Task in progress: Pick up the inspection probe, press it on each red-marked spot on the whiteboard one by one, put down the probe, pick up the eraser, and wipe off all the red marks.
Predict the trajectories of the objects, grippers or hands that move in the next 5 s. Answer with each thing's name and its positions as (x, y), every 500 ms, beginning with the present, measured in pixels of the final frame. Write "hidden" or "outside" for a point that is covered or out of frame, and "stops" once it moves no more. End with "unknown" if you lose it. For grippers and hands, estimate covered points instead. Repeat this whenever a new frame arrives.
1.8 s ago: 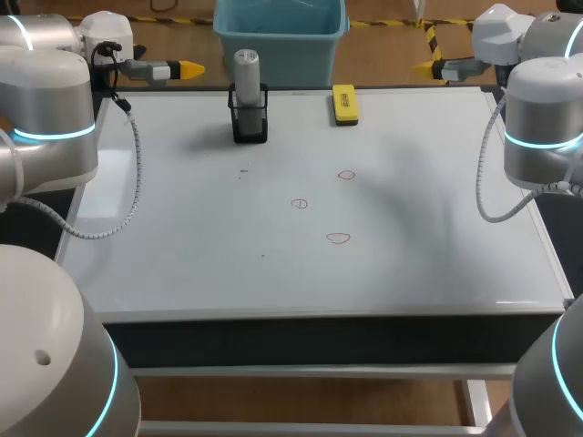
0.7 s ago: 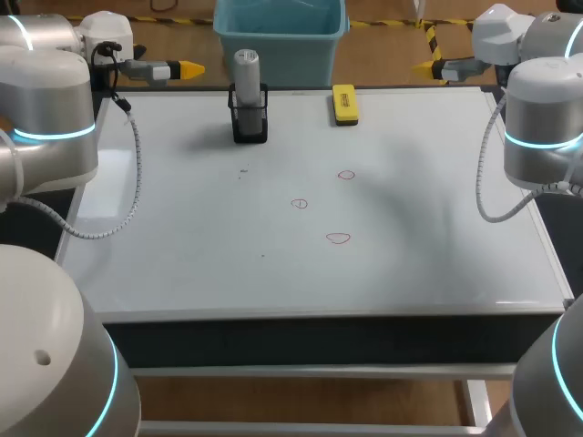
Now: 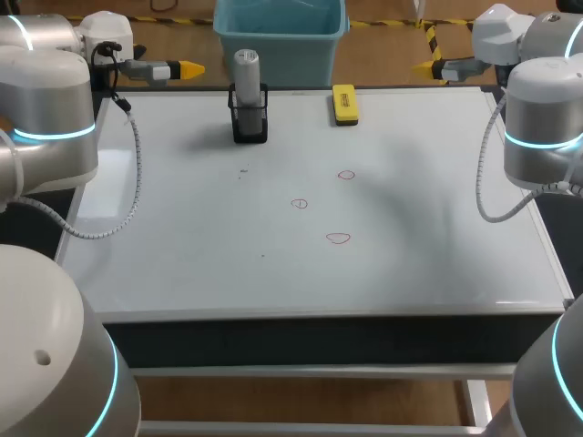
robot's left gripper: (171, 57) (171, 57) (171, 57) (176, 58) (194, 62) (218, 66) (234, 69) (247, 73) (257, 73) stops

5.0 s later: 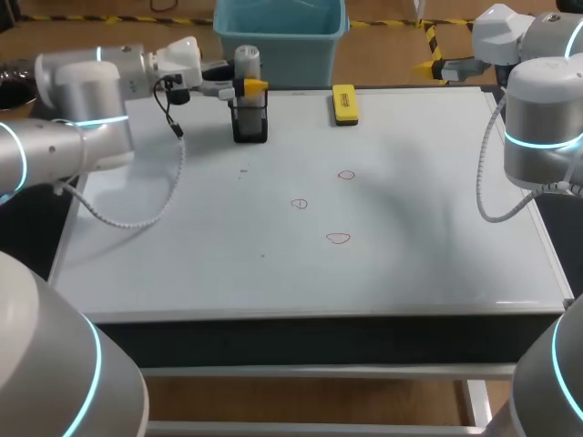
silver inspection probe: (249, 90) (251, 81) (248, 59) (236, 50) (220, 70) (204, 93) (198, 103) (196, 110) stops
robot's left gripper: (258, 73) (260, 62) (257, 40) (245, 28) (221, 45) (209, 75) (209, 89) (206, 94) stops
robot's right gripper: (441, 49) (441, 49) (441, 49) (441, 49) (441, 49) (441, 49) (441, 49) (441, 49) (441, 49) (441, 49) (414, 43)

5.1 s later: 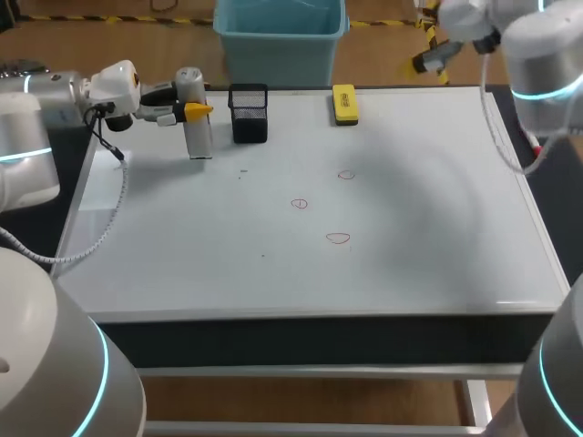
robot's right gripper: (407, 42) (373, 53) (368, 57) (368, 55) (371, 62) (365, 70) (359, 83) (357, 88) (355, 101) (346, 105) (347, 104)

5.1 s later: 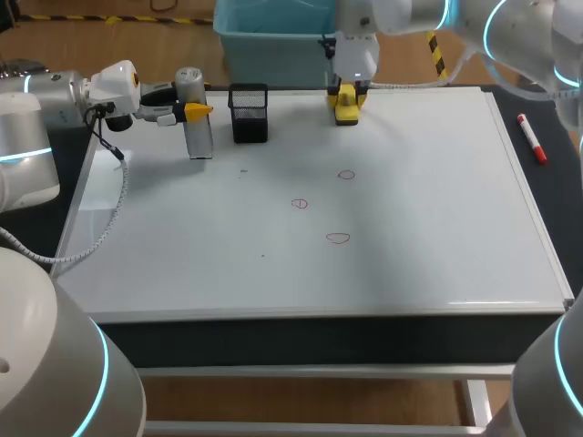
silver inspection probe: (194, 113) (194, 113) (194, 113) (194, 113) (194, 113) (194, 113) (194, 113) (194, 113) (194, 113) (197, 113) (215, 119)
yellow whiteboard eraser: (346, 105) (371, 106) (396, 107) (422, 112) (452, 132) (474, 141) (480, 138) (476, 132) (473, 126) stops
robot's left gripper: (203, 95) (203, 95) (203, 95) (203, 95) (203, 95) (203, 95) (203, 95) (203, 95) (203, 95) (203, 95) (221, 102)
robot's right gripper: (347, 104) (354, 105) (384, 105) (425, 111) (455, 133) (482, 141) (485, 132) (478, 127) stops

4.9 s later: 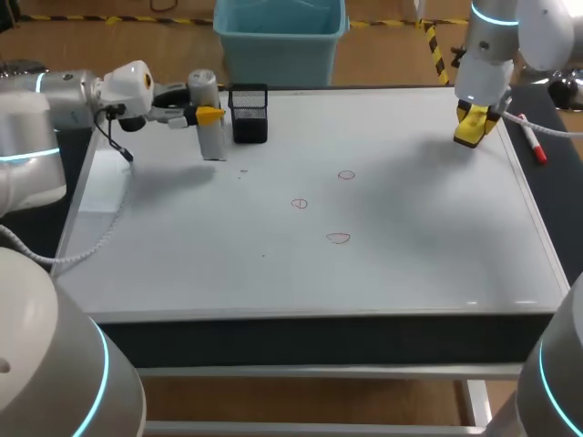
silver inspection probe: (209, 115) (242, 137) (276, 150) (299, 159) (302, 167) (302, 169) (302, 172) (302, 173) (301, 174) (299, 169) (273, 161)
robot's left gripper: (216, 97) (251, 120) (292, 130) (311, 142) (314, 149) (314, 153) (314, 156) (314, 157) (313, 158) (312, 157) (294, 138)

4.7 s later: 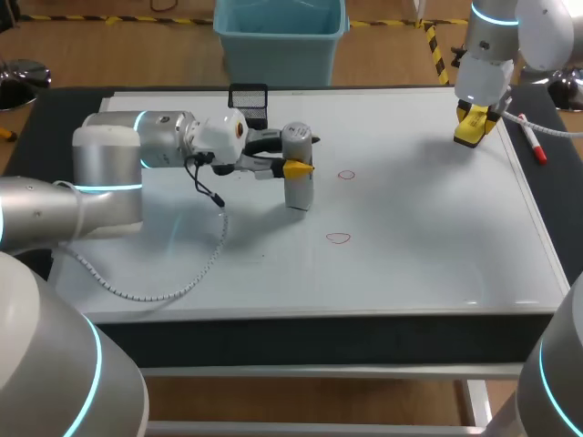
silver inspection probe: (298, 167) (257, 156) (217, 148) (185, 137) (168, 123) (165, 117) stops
yellow whiteboard eraser: (473, 126) (473, 126) (473, 126) (473, 126) (473, 126) (473, 126) (462, 129) (407, 145) (358, 160) (328, 175) (298, 190)
robot's left gripper: (309, 150) (276, 131) (226, 130) (189, 118) (171, 101) stops
robot's right gripper: (476, 125) (476, 125) (476, 125) (476, 125) (476, 125) (476, 125) (471, 125) (419, 135) (349, 163) (305, 182) (293, 188)

